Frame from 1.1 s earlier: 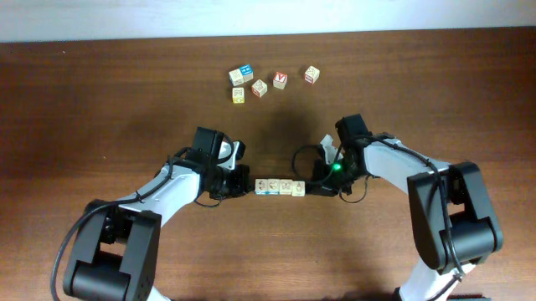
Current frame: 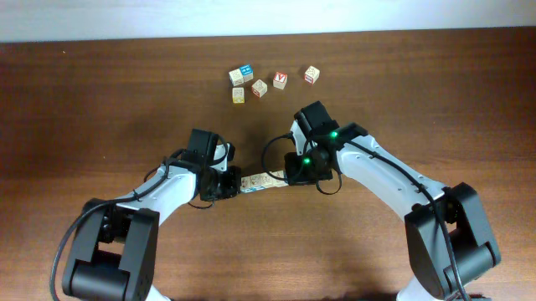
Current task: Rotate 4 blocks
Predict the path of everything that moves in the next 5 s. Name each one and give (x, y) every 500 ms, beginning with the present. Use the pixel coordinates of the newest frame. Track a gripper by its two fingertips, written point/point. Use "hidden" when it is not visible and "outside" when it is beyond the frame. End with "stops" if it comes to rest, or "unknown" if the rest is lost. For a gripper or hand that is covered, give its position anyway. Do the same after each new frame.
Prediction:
wooden letter block 2: (257, 182) (254, 182) (252, 182) (248, 183) (243, 184) (238, 186) stops
wooden letter block 3: (268, 181) (265, 180) (262, 180) (258, 180) (248, 182) (238, 184) stops
wooden block with blue D: (281, 178) (277, 177) (273, 177) (267, 177) (252, 180) (237, 182) (234, 179) stops
robot's left gripper: (243, 189)/(243, 189) (242, 188)/(242, 188) (241, 188)/(241, 188) (237, 192)/(237, 192) (232, 193)/(232, 193) (226, 190)/(226, 190) (210, 186)/(210, 186) (209, 186)/(209, 186) (208, 186)/(209, 186) (131, 146)/(175, 141) (131, 146)/(174, 141)
robot's right gripper: (288, 179)/(288, 179) (284, 177)/(284, 177) (282, 176)/(282, 176) (278, 177)/(278, 177) (258, 173)/(258, 173) (244, 182)/(244, 182) (240, 177)/(241, 177) (243, 174)/(246, 174) (239, 168)/(250, 166) (355, 104)/(407, 100) (394, 97)/(449, 97)

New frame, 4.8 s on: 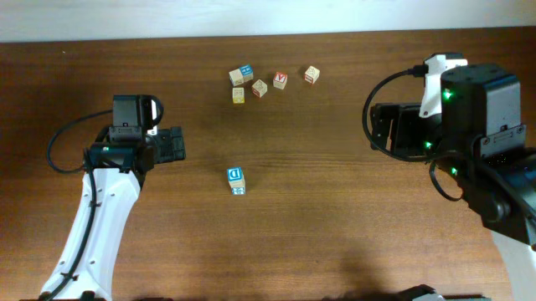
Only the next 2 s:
robot's left gripper: (131, 146)/(175, 141) (130, 146)/(174, 141) (130, 146)/(174, 141) (121, 139)/(168, 132) (125, 188)/(174, 188)
robot's right gripper: (370, 111)/(426, 107) (381, 175)/(428, 169) (378, 181)/(422, 179) stops

